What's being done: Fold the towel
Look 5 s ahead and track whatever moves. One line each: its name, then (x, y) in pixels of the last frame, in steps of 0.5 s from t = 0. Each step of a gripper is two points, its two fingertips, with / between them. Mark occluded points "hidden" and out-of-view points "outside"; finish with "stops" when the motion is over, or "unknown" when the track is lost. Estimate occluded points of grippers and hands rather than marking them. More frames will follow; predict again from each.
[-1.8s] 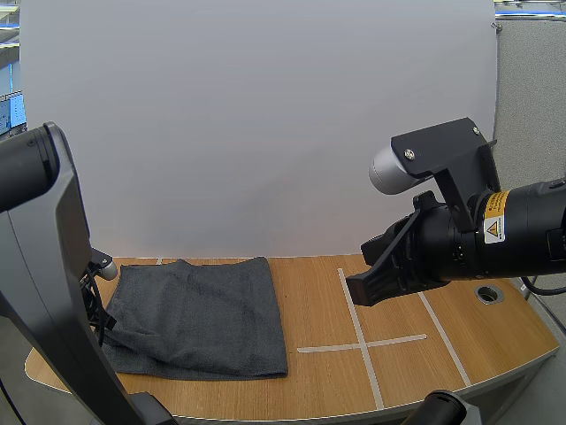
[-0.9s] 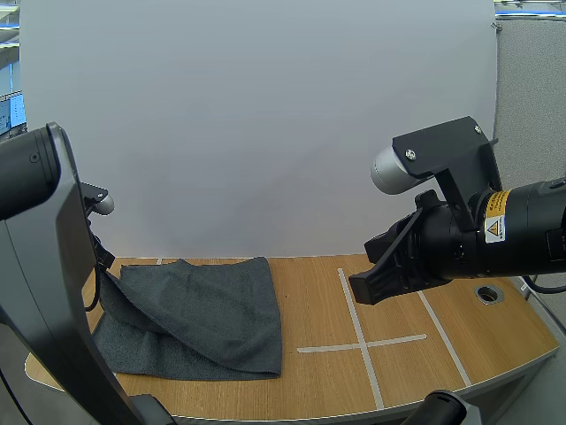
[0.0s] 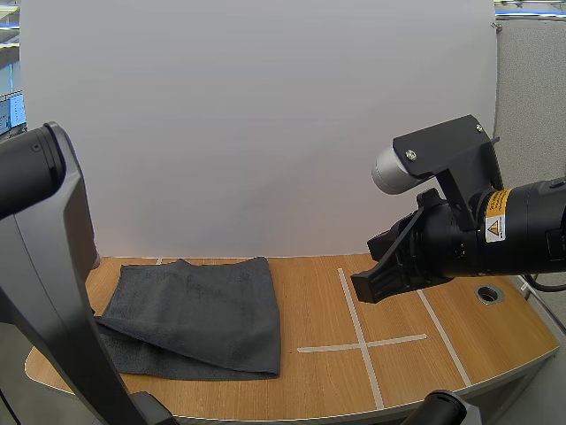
left gripper: (80, 319)/(83, 321) (80, 329)/(83, 331) (81, 339)/(86, 341) (79, 345)/(90, 349) (72, 326)/(95, 331) (73, 298)/(98, 302) (80, 308)/(105, 310) (90, 332)/(114, 332) (95, 338)/(116, 337) (94, 339)/(117, 338) (96, 339)/(112, 338)
right gripper: (370, 250)/(371, 244) (371, 249)/(372, 243) (371, 248)/(373, 243) (371, 248)/(373, 243) (369, 242)/(371, 237) (362, 238)/(364, 233) (359, 239)/(361, 234) (360, 241)/(361, 236) (361, 244)/(363, 239) stops

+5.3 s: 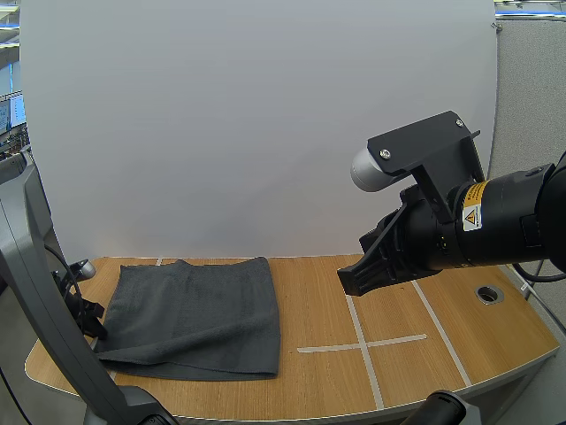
left gripper: (100, 337)/(105, 338) (95, 331)/(99, 333) (79, 322)/(91, 324) (64, 312)/(83, 315) (55, 297)/(79, 301) (59, 271)/(82, 274) (87, 237)/(103, 238) (119, 211)/(133, 210) (124, 206)/(141, 205) (128, 201)/(150, 200) (131, 203)/(156, 202)
right gripper: (362, 245)/(363, 240) (363, 248)/(364, 243) (332, 259)/(337, 256) (301, 270)/(309, 268) (283, 277)/(294, 276) (285, 285)/(295, 282) (284, 297)/(293, 296) (280, 301)/(291, 299) (278, 302)/(293, 302) (275, 303)/(294, 305) (271, 304)/(290, 306)

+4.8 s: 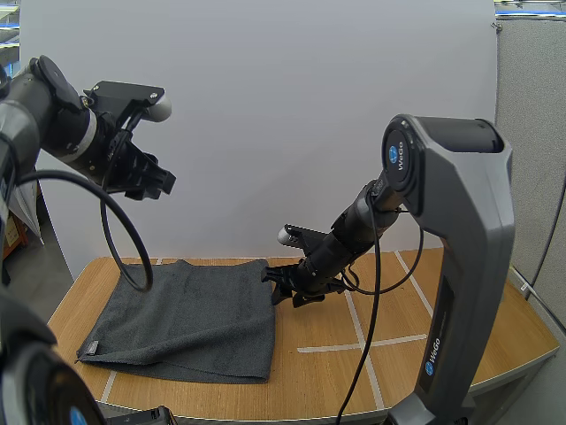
dark gray towel: (185, 321) (185, 321) (185, 321) (207, 319) (234, 316) (262, 313) (282, 313) (290, 313) stops
left gripper: (131, 197)/(156, 197) (132, 210)/(157, 210) (133, 223)/(158, 222) (133, 225)/(158, 223) (133, 225)/(158, 222) (133, 224)/(157, 222) (131, 220)/(141, 220) (131, 220)/(141, 220) (126, 213)/(136, 214) (106, 212)/(116, 213) (109, 219)/(119, 221)
right gripper: (273, 304)/(295, 306) (266, 303)/(281, 305) (260, 303)/(266, 303) (281, 293)/(286, 293) (309, 282)/(313, 281) (337, 270)/(341, 269) (363, 271)/(367, 270) (370, 273)/(375, 272) (356, 267)/(386, 266) (348, 214)/(383, 211) (356, 203)/(365, 202)

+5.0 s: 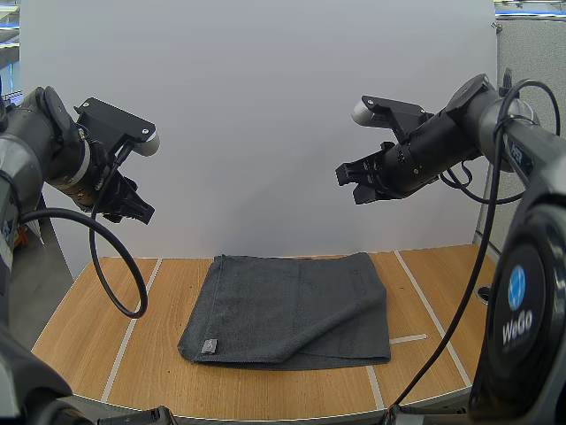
left gripper: (109, 219)/(119, 221) (124, 228)/(133, 230) (146, 244)/(154, 246) (176, 269)/(185, 271) (207, 294)/(215, 296) (204, 299)/(215, 298) (203, 286)/(223, 291) (207, 274)/(227, 279) (215, 257)/(233, 259) (214, 259)/(231, 262) (216, 263)/(232, 266)
right gripper: (356, 203)/(365, 202) (354, 241)/(362, 240) (348, 275)/(356, 274) (338, 302)/(345, 301) (327, 328)/(333, 328) (332, 337)/(337, 336) (332, 337)/(337, 336) (332, 337)/(337, 336) (331, 337)/(336, 336) (327, 337)/(332, 336) (324, 336)/(329, 335)

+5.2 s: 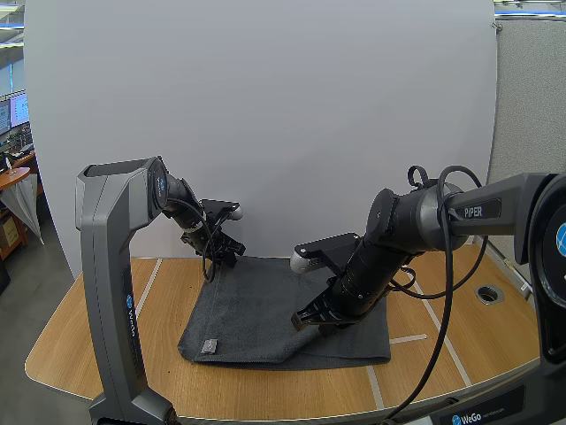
left gripper: (217, 265)/(233, 267) (219, 265)/(231, 267) (221, 263)/(225, 264) (208, 259)/(213, 259) (205, 256)/(210, 257) (204, 256)/(210, 257) (201, 263)/(211, 266) (193, 279)/(209, 283) (186, 295)/(208, 301) (183, 336)/(207, 341) (175, 323)/(199, 329)

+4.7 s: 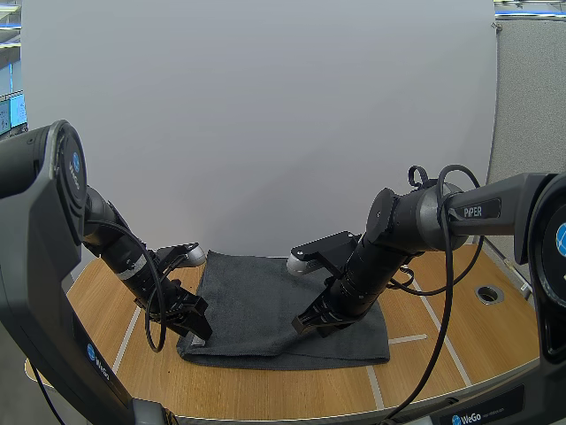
left gripper: (183, 336)/(207, 341) (167, 312)/(192, 318) (170, 320)/(193, 323) (178, 327)/(201, 330) (180, 332)/(202, 336) (182, 333)/(203, 337) (178, 319)/(198, 324) (176, 308)/(196, 313) (175, 302)/(195, 307) (181, 321)/(201, 327) (187, 339)/(206, 345)
right gripper: (322, 336)/(327, 336) (320, 336)/(325, 335) (318, 336)/(324, 334) (315, 333)/(320, 331) (314, 333)/(319, 331) (314, 333)/(319, 331) (314, 333)/(319, 331) (314, 333)/(319, 331) (314, 333)/(319, 331) (314, 333)/(319, 331) (309, 335)/(314, 333)

